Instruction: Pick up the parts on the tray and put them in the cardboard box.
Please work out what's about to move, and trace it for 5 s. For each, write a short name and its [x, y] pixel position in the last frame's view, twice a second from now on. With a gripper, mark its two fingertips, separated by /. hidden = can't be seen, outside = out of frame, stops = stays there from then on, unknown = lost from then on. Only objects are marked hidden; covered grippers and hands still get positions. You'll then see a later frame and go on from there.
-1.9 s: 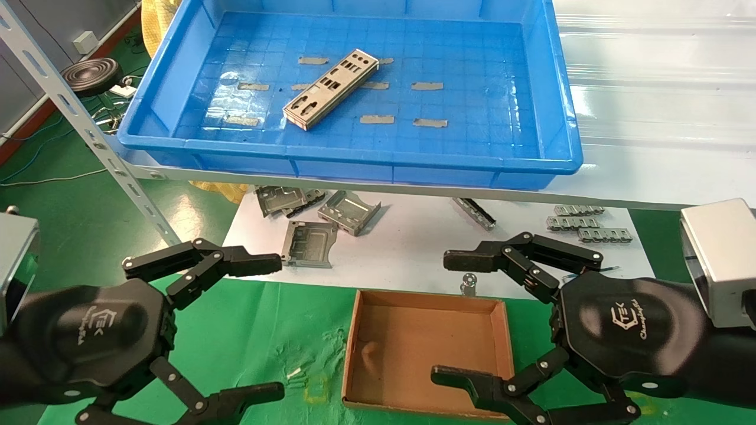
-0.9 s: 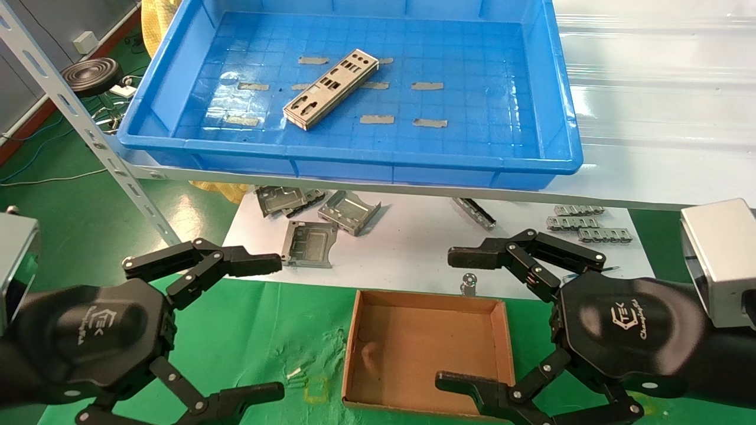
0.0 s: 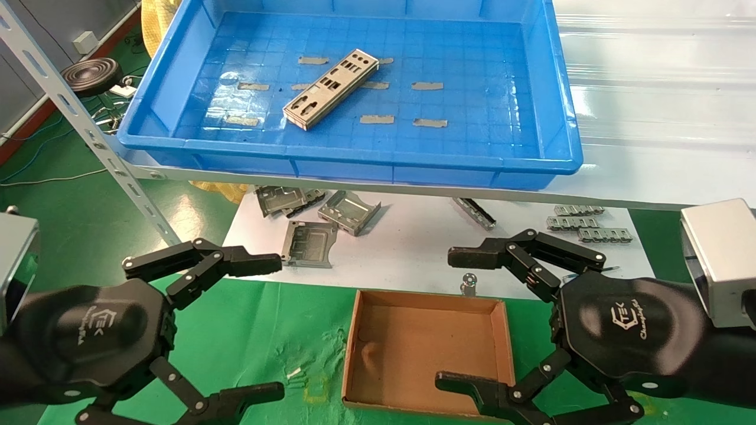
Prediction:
robot's left gripper: [274, 379]/[273, 277] [274, 379]/[273, 277] [274, 379]/[273, 277] [274, 379]/[273, 277] [274, 379]/[273, 277] [274, 379]/[273, 277] [285, 316]/[276, 228] [333, 140]/[307, 87] [369, 105]/[340, 64] [372, 98]/[342, 60] [367, 95]/[337, 59]
robot's right gripper: [444, 387]/[447, 261] [444, 387]/[447, 261] [444, 387]/[447, 261] [441, 382]/[445, 264] [430, 361]/[434, 277] [423, 332]/[425, 299] [422, 319]/[422, 311] [422, 318]/[422, 312] [422, 318]/[422, 312] [422, 323]/[423, 307] [425, 347]/[429, 287]

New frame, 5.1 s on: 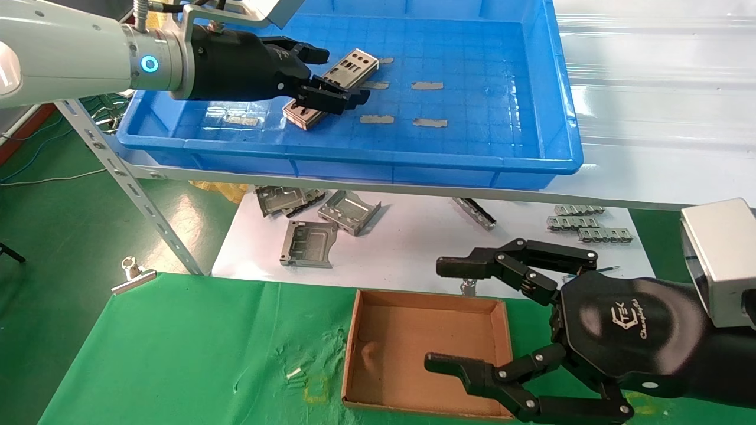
perforated metal I/O plate: [331, 87] [331, 87] [329, 75] [327, 63] [335, 47] [371, 181] [425, 318] [437, 335] [429, 334] [428, 338] [428, 342]
robot's left gripper: [366, 95]/[336, 60] [363, 91]/[337, 62] [359, 76]/[344, 60] [354, 53]/[342, 41] [364, 48]/[353, 32] [383, 180]/[380, 157] [434, 311]/[434, 288] [450, 348]/[451, 328] [444, 351]/[446, 330] [445, 361]/[446, 323] [448, 382]/[443, 320]
robot's right gripper: [427, 353]/[431, 283] [439, 379]/[443, 266] [444, 386]/[447, 261] stops

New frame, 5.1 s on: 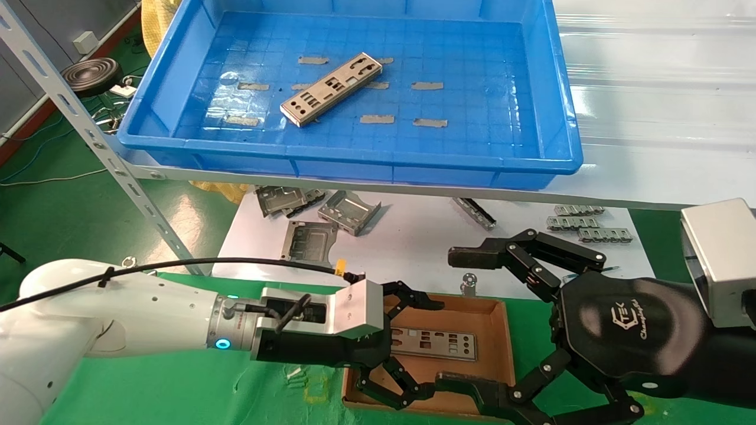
robot's left gripper: [447, 382]/[441, 318] [421, 361]/[412, 294] [380, 341]/[369, 271] [333, 340]/[324, 261] [285, 367]/[282, 271] [268, 386]/[269, 280] [272, 381]/[272, 278] stops

